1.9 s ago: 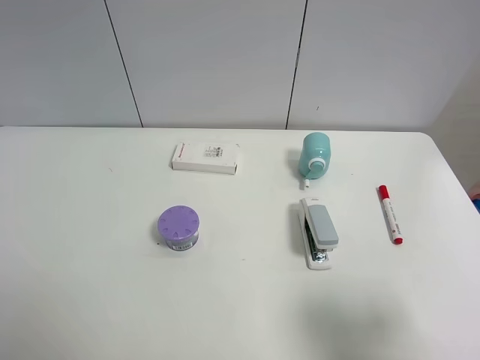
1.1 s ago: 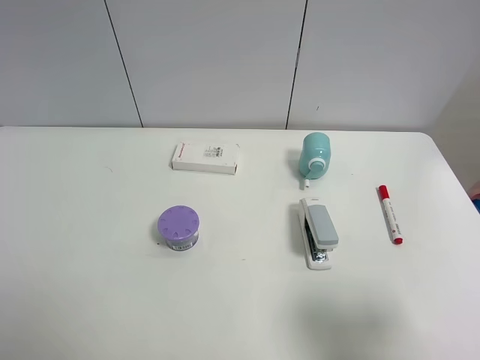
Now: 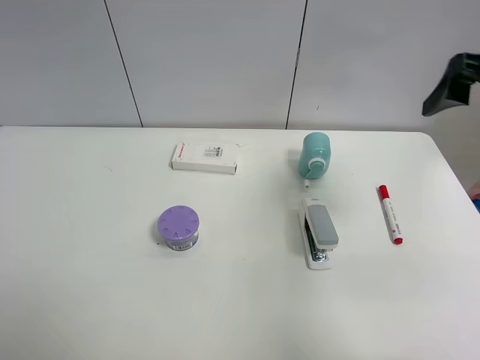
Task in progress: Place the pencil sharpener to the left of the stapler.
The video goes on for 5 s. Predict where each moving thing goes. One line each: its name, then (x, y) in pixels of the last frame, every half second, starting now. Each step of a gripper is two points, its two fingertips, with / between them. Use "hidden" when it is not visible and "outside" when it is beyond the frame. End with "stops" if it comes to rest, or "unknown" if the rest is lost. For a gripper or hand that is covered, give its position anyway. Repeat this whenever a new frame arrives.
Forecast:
teal pencil sharpener: (315, 157) (315, 157) (315, 157) (315, 157) (315, 157) (315, 157) (315, 157) (314, 154) (309, 147) (275, 162) (255, 178)
black robot gripper: (424, 115)/(478, 130) (340, 105)/(396, 120) (316, 135)/(366, 147) (307, 139)/(355, 150) (300, 147)/(346, 158) (293, 156)/(336, 167) (298, 157)/(330, 166) (298, 155)/(329, 163) (292, 148)/(325, 155) (259, 163)/(292, 168) (237, 182)/(273, 181)

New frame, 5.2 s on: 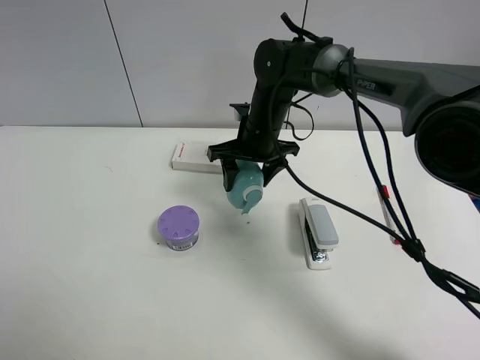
teal pencil sharpener: (245, 185) (266, 217) (263, 231) (264, 229) stops
black robot gripper: (227, 191)/(263, 187) (247, 223)/(284, 215) (246, 238)/(281, 226) (246, 236)/(281, 223) (242, 239)/(286, 222) (242, 216)/(292, 200) (247, 149)/(300, 141) (367, 135)/(430, 137) outside outside outside

